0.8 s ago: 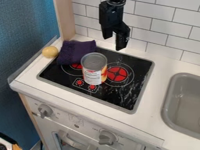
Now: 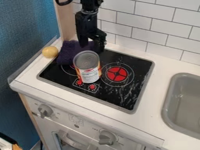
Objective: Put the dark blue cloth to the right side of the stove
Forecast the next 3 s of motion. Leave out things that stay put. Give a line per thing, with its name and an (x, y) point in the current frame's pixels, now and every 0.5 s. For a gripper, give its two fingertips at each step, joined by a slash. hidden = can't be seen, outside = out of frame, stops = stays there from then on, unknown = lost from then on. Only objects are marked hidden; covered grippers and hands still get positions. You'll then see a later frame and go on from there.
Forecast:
dark blue cloth: (76, 52) (76, 52) (76, 52) (85, 54) (105, 64) (127, 76) (139, 84)
black robot gripper: (83, 46)/(98, 53) (69, 48)/(85, 53) (68, 51)/(78, 54) (78, 53)/(86, 56) (98, 64)/(106, 67) (120, 76)/(128, 80) (133, 84)/(141, 88)

